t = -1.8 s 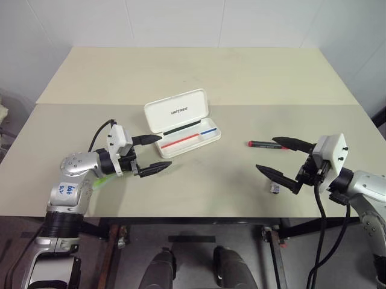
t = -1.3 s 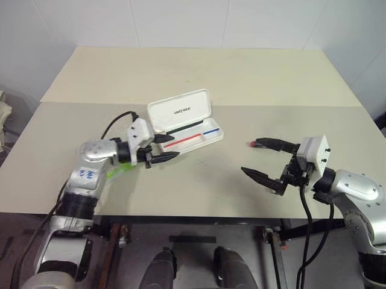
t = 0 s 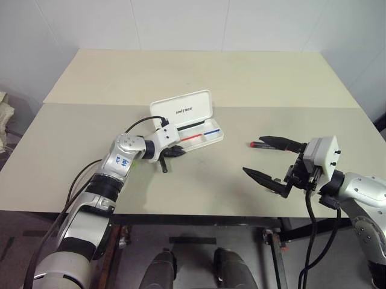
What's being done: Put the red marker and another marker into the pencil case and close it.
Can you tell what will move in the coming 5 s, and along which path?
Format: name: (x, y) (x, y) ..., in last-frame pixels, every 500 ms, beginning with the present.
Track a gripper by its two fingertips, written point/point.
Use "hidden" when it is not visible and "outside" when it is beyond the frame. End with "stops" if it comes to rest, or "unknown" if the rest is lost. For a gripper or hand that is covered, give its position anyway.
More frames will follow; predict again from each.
white pencil case: (186, 124) (195, 134) (204, 144) (204, 143) (204, 142) (204, 144) (204, 145) (201, 145) (199, 144) (199, 144) (195, 144)
red and black marker: (273, 146) (273, 146) (273, 146) (273, 146) (273, 146) (273, 146) (273, 146) (270, 145) (268, 144) (270, 148) (264, 145)
green highlighter: (116, 174) hidden hidden hidden hidden (113, 176) hidden (107, 178) (107, 178) (108, 178) (105, 180)
small blue-grey eraser: (277, 187) (277, 187) (277, 187) (277, 187) (277, 187) (277, 187) (277, 187) (275, 185) (273, 184) (274, 184) (270, 182)
left gripper: (183, 148)/(186, 152) (185, 159)/(188, 163) (189, 170)/(191, 175) (197, 163)/(199, 186) (197, 161)/(198, 188) (198, 164)/(199, 190) (198, 162)/(198, 191) (176, 145)/(178, 175) (156, 132)/(162, 163) (151, 128)/(157, 160) (155, 129)/(160, 161)
right gripper: (259, 138)/(242, 168) (261, 138)/(245, 168) (262, 140)/(246, 170) (262, 137)/(246, 168) (264, 134)/(249, 164) (266, 133)/(252, 163) (273, 133)/(262, 161) (274, 131)/(267, 156) (267, 133)/(262, 155) (267, 143)/(264, 154) (262, 142)/(261, 148)

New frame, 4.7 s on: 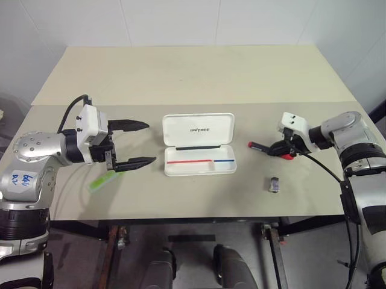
red and black marker: (271, 151) (260, 141) (224, 147) (194, 152) (192, 151) (195, 151) (194, 151) (194, 151) (196, 151) stops
green highlighter: (109, 178) (102, 181) (103, 180) (104, 179) (104, 179) (108, 177) (108, 176) (109, 176) (133, 167) (157, 157) (184, 163)
left gripper: (150, 126)/(156, 158) (158, 131)/(163, 162) (157, 137)/(162, 166) (157, 142)/(162, 171) (158, 143)/(163, 172) (139, 149)/(148, 174) (110, 159)/(123, 177) (109, 168)/(118, 178) (136, 159)/(141, 171) (162, 150)/(165, 163) (188, 158)/(190, 170)
right gripper: (269, 148)/(267, 154) (258, 138)/(257, 145) (217, 143)/(216, 149) (180, 149)/(180, 155) (185, 139)/(186, 165) (208, 150)/(209, 179) (243, 152)/(240, 183) (245, 144)/(242, 179) (245, 144)/(240, 178) (244, 143)/(238, 177) (254, 144)/(242, 175)

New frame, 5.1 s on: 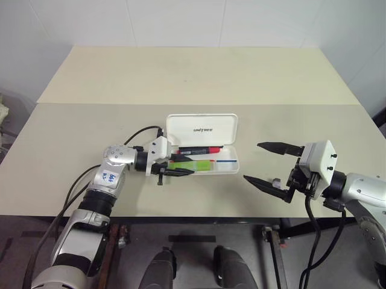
small blue-grey eraser: (276, 185) (276, 186) (277, 186) (276, 185) (274, 184) (267, 180) (237, 149) (226, 158) (224, 163) stops
left gripper: (193, 160)/(195, 172) (198, 155)/(199, 172) (201, 149)/(203, 174) (200, 146)/(201, 174) (198, 143)/(198, 172) (198, 140)/(199, 169) (196, 139)/(197, 169) (185, 141)/(188, 170) (186, 138)/(190, 167) (186, 137)/(190, 166) (177, 127)/(180, 146)
right gripper: (257, 144)/(243, 175) (267, 145)/(247, 170) (277, 145)/(252, 164) (286, 166)/(258, 174) (286, 184)/(259, 185) (271, 178)/(262, 179) (238, 144)/(232, 152) (224, 155)/(221, 162) (218, 149)/(216, 170) (223, 137)/(219, 166) (243, 141)/(236, 170)

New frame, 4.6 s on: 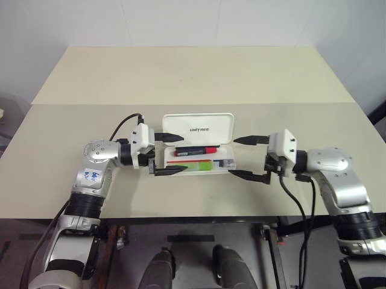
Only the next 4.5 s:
white pencil case: (199, 144) (199, 144) (199, 144) (200, 145) (201, 151) (201, 159) stops
left gripper: (184, 139)/(188, 167) (175, 124)/(178, 140) (166, 108)/(168, 113) (162, 109)/(164, 112) (174, 125)/(175, 128) (190, 142)/(190, 145) (201, 155)/(202, 158) (193, 153)/(194, 158) (165, 144)/(171, 160) (147, 143)/(158, 167)
right gripper: (233, 141)/(228, 170) (245, 141)/(238, 170) (258, 141)/(248, 169) (260, 139)/(248, 168) (258, 139)/(245, 168) (257, 137)/(243, 166) (258, 136)/(241, 163) (258, 139)/(240, 166) (259, 147)/(243, 173) (265, 149)/(249, 173)

